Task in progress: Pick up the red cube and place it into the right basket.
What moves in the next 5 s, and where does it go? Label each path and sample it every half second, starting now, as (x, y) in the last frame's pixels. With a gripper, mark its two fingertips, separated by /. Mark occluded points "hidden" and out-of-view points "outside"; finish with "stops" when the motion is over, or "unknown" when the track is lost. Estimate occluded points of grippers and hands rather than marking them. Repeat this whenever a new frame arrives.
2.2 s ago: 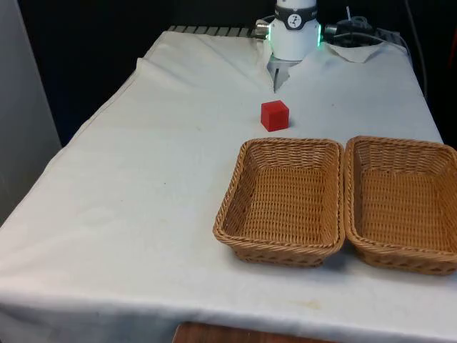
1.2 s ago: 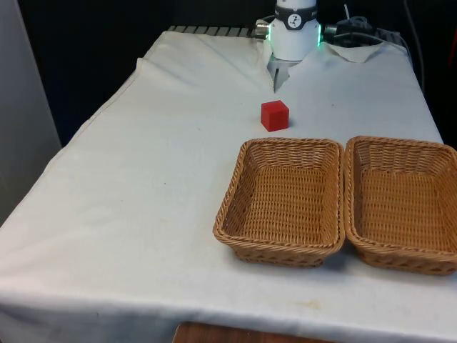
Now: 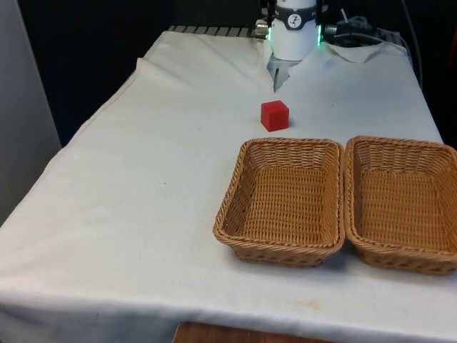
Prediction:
red cube: (275, 116) (275, 116) (275, 116) (275, 116) (275, 116) (275, 116) (276, 116) (277, 115) (282, 102) (287, 85) (292, 75)
black two-finger gripper: (270, 26)/(318, 23) (266, 47)/(312, 43) (261, 66)/(304, 60) (260, 82)/(301, 76) (260, 97)/(299, 91) (260, 111)/(298, 105) (263, 117)/(292, 111) (266, 119)/(288, 113) (269, 107)/(293, 102) (274, 90)/(300, 86) (279, 80)/(306, 75)

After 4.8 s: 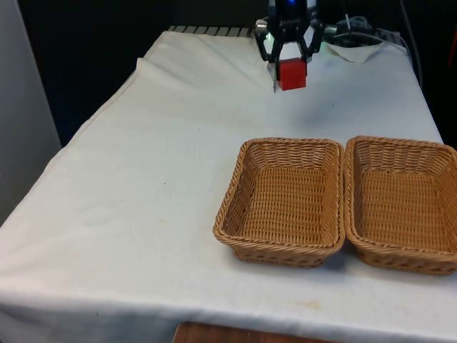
red cube: (291, 74) (294, 76) (286, 91) (279, 104) (280, 126) (284, 156) (283, 180) stops
black two-finger gripper: (278, 79)/(304, 74) (280, 81)/(308, 77) (271, 96)/(300, 92) (264, 109)/(294, 107) (264, 132)/(296, 129) (267, 162)/(299, 160) (266, 182)/(300, 179) (256, 178)/(309, 175) (257, 154)/(312, 150) (260, 127)/(316, 123) (262, 99)/(320, 95)

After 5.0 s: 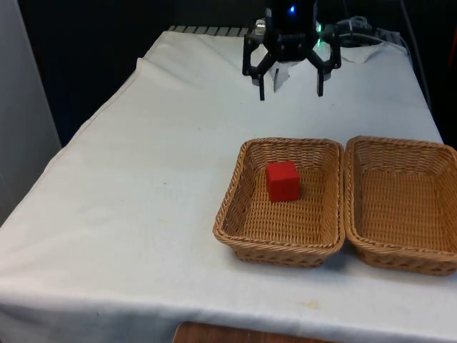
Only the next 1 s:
black two-finger gripper: (262, 99)/(320, 95) (264, 84)/(321, 79) (261, 75)/(316, 73)

